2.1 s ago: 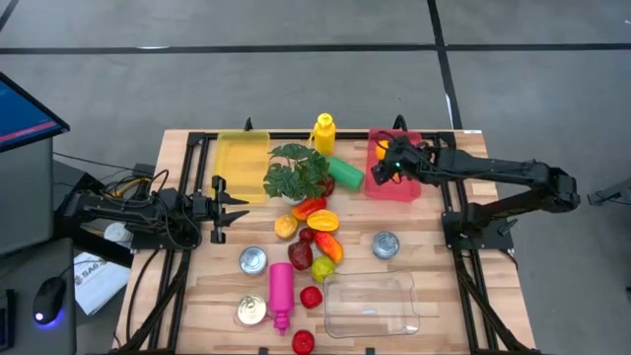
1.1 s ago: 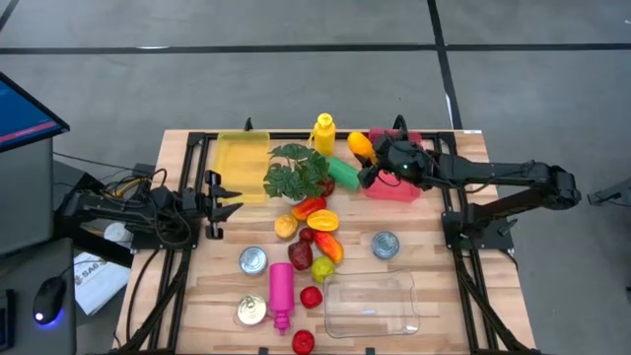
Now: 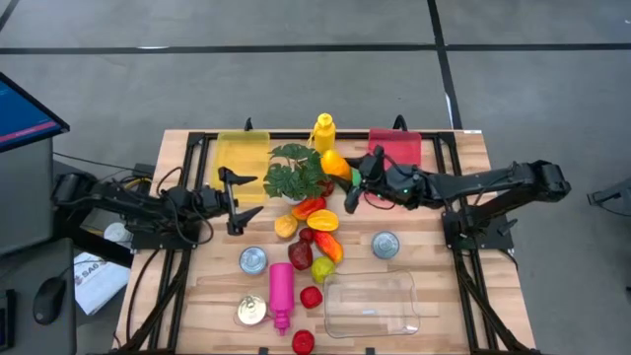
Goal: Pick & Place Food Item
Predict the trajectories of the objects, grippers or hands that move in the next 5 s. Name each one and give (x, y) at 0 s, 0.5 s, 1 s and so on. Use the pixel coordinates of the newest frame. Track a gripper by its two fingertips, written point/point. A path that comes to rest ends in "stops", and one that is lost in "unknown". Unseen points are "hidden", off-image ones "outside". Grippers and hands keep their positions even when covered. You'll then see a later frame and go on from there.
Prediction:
orange-yellow mango: (337, 166) (313, 184) (309, 189) (306, 194) (304, 198) stops
robot's left gripper: (259, 179)/(264, 206) (271, 178)/(276, 204) (282, 176)/(286, 202) (290, 181)/(292, 209) (292, 186)/(291, 214) (292, 186)/(291, 214) (307, 186)/(307, 214) (308, 185)/(308, 212) (308, 189)/(308, 207) stops
robot's right gripper: (330, 174)/(339, 160) (307, 194)/(312, 178) (302, 201)/(306, 184) (302, 207)/(304, 190) stops

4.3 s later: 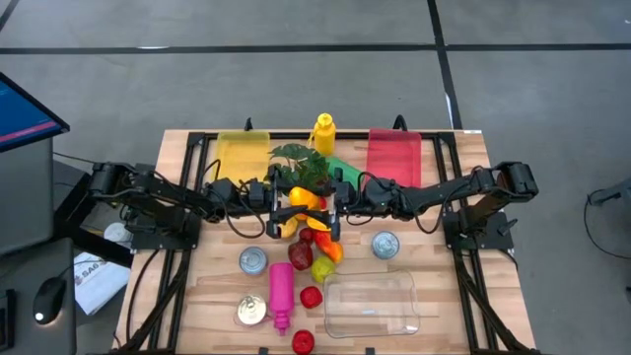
orange-yellow mango: (304, 201) (304, 202) (304, 202) (304, 202) (300, 200) (268, 173) (252, 157) (243, 147) stops
robot's left gripper: (308, 190)/(308, 206) (308, 190)/(308, 206) (308, 190)/(308, 206) (308, 190)/(308, 206) (305, 185)/(306, 200) (270, 157)/(275, 171) (237, 136)/(249, 145) (239, 136)/(251, 143) (238, 141)/(251, 147) (235, 138)/(253, 146) (234, 133)/(250, 140)
robot's right gripper: (302, 209)/(304, 192) (302, 209)/(304, 192) (302, 209)/(304, 192) (302, 210)/(307, 184) (327, 198)/(332, 169) (348, 191)/(352, 162) (342, 195)/(346, 166) (339, 199)/(343, 171) (339, 199)/(343, 171) (340, 201)/(344, 173) (355, 197)/(359, 174)

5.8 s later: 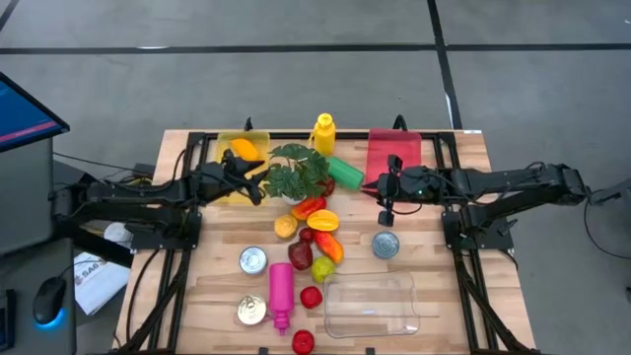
robot's right gripper: (361, 190)/(362, 187) (357, 166)/(357, 166) (366, 126)/(366, 126) (373, 122)/(373, 122) (372, 122)/(372, 122) (350, 112)/(350, 112) (338, 105)/(338, 105) (333, 117)/(338, 109) (329, 124)/(337, 109) (331, 112)/(340, 98) (320, 110)/(328, 98)

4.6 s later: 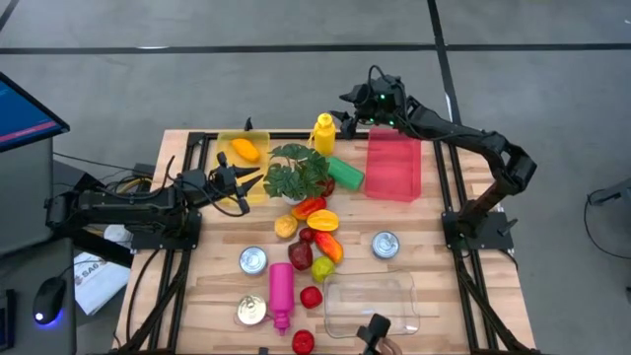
robot's right gripper: (330, 112)/(339, 98) (318, 111)/(325, 99) (319, 118)/(326, 105) stops

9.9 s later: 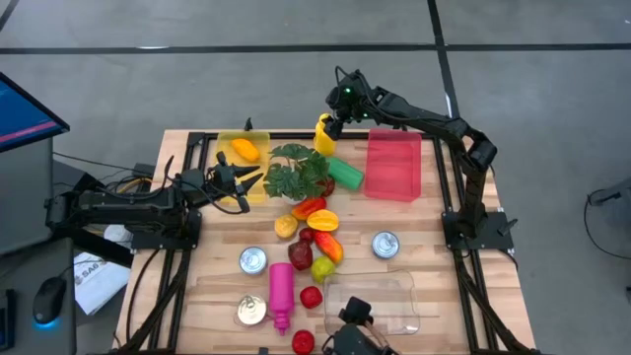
yellow squeeze bottle: (324, 135) (325, 134) (325, 134) (336, 124) (353, 116) (379, 129) (392, 135) (397, 140) (402, 145) stops
robot's right gripper: (323, 121)/(330, 108) (324, 118)/(329, 111) (325, 116)/(327, 113) (327, 110)/(329, 107) (355, 96)/(357, 92) (380, 106)/(383, 103) (398, 112)/(401, 110) (411, 126)/(414, 125) (413, 124)/(416, 122) (405, 123)/(410, 121) (402, 123)/(414, 117)

